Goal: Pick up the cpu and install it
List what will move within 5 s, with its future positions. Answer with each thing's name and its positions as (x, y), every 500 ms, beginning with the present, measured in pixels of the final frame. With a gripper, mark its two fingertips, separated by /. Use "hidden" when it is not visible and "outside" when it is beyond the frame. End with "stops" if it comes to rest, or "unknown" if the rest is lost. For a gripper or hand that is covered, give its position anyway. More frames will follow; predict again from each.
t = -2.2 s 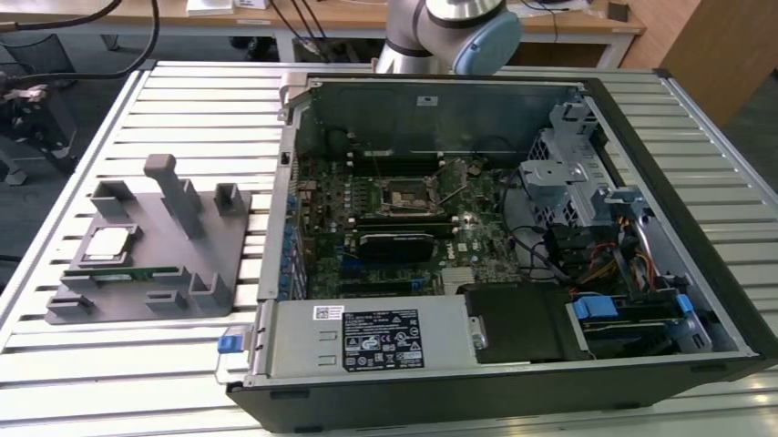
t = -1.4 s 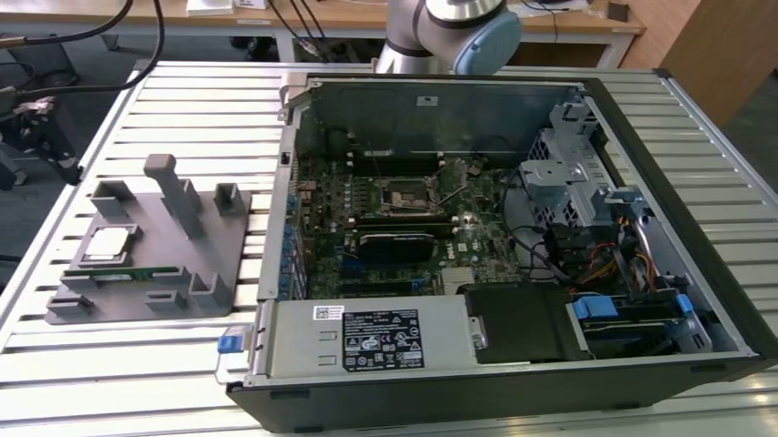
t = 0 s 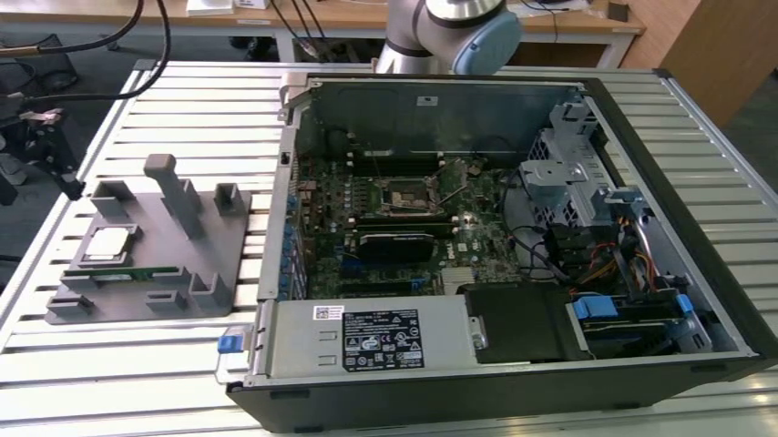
gripper: (89, 220)/(33, 226) (94, 224)/(38, 231) (107, 225)/(52, 231) (111, 227)/(58, 233) (114, 231)/(61, 237) (117, 235)/(65, 240) (120, 239)/(69, 243) (123, 242)/(73, 246) (126, 245)/(77, 249) (128, 248)/(79, 253) (131, 252)/(83, 256)

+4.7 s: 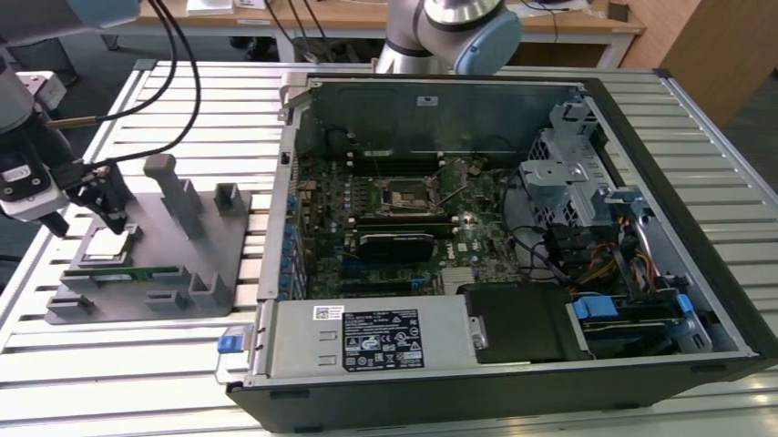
gripper: (129, 250)/(81, 255) (132, 253)/(84, 258) (134, 256)/(87, 260) (136, 256)/(90, 259) (137, 257)/(91, 260) (139, 259)/(93, 263) (139, 260)/(95, 264) (138, 262)/(98, 264) stops

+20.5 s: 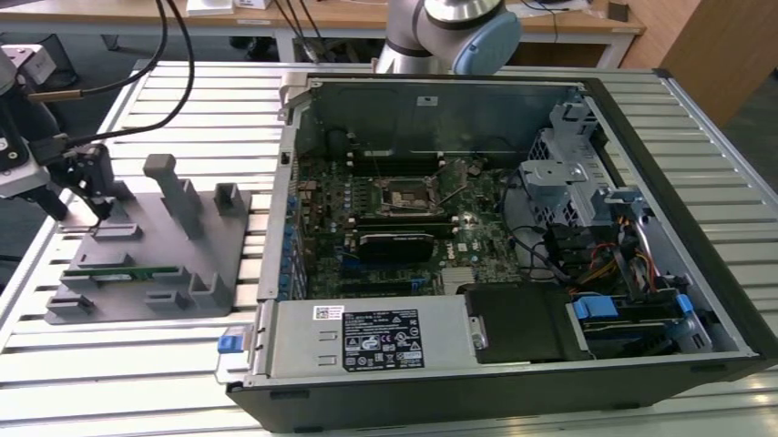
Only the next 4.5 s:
silver square CPU: (80, 214) (79, 212) (77, 209) (75, 207) (73, 205) (70, 202) (69, 200) (67, 198) (66, 197) (63, 193)
gripper: (114, 236)/(79, 238) (112, 234)/(77, 236) (111, 232)/(76, 234) (110, 230)/(74, 232) (108, 228)/(72, 230) (106, 225)/(70, 227) (105, 223)/(68, 225) (104, 221)/(67, 223) (102, 219)/(65, 221) (98, 214)/(61, 216)

